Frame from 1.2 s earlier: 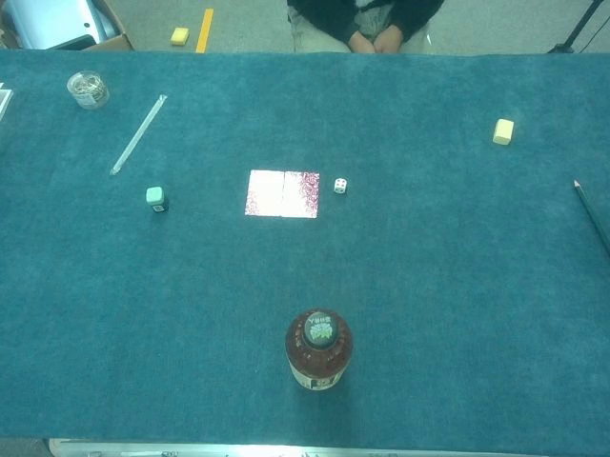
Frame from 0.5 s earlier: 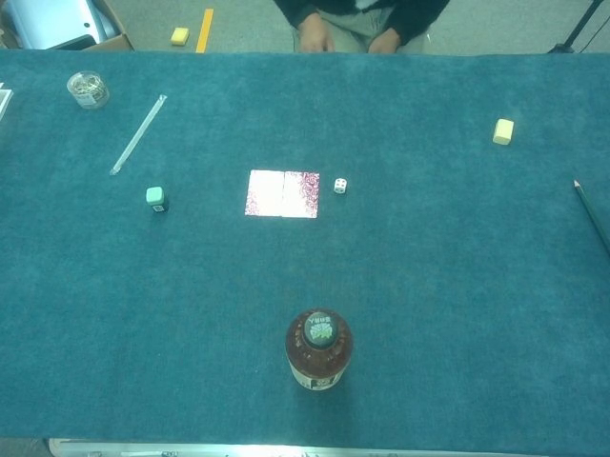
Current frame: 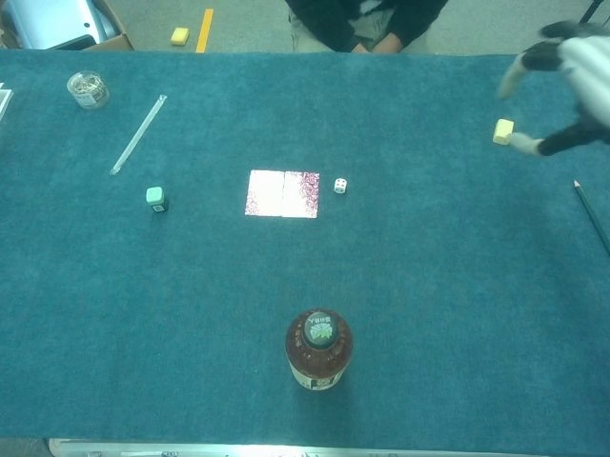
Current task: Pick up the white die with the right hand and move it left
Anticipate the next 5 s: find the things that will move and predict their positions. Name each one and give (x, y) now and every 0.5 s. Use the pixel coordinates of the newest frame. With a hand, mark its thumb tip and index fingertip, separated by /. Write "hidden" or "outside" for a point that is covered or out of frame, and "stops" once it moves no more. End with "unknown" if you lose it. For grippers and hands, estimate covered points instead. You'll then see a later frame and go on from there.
white die: (340, 186) (340, 186) (340, 186) (340, 186) (340, 186) (340, 185) (343, 183) (359, 165) (334, 134) (262, 130) (168, 158)
white robot hand: (510, 139)/(501, 95) (422, 165)/(413, 132) (372, 186)/(364, 158) (349, 196)/(342, 171) (339, 196)/(335, 175) (338, 194)/(336, 177) (341, 191)/(339, 176) (356, 173)/(353, 158) (340, 143)/(328, 113) (337, 128)/(317, 80) (409, 132)/(390, 72)

